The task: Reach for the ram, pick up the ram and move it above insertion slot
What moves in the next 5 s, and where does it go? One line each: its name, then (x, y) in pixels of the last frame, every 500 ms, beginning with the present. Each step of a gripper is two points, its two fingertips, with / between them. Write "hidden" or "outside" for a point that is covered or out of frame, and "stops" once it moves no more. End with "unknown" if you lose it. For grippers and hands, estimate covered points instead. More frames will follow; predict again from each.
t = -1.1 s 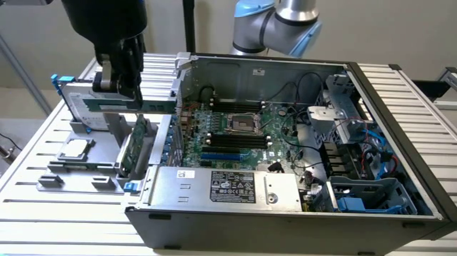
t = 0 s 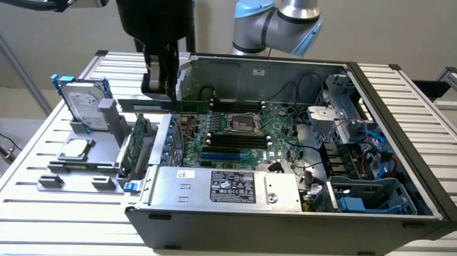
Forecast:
green RAM stick: (163, 106) (178, 104) (189, 100) (199, 95) (206, 90) (214, 86) (221, 82) (229, 80) (235, 80) (239, 79) (242, 79)
gripper: (178, 106)/(178, 107) (193, 104)/(192, 106) (203, 100)/(203, 102) (211, 95)/(211, 96) (218, 90)/(218, 91) (224, 85)/(224, 87) (231, 82)/(231, 83) (239, 80)/(239, 81) (245, 80)/(245, 81) (249, 79)/(249, 81) (250, 80)/(251, 81)

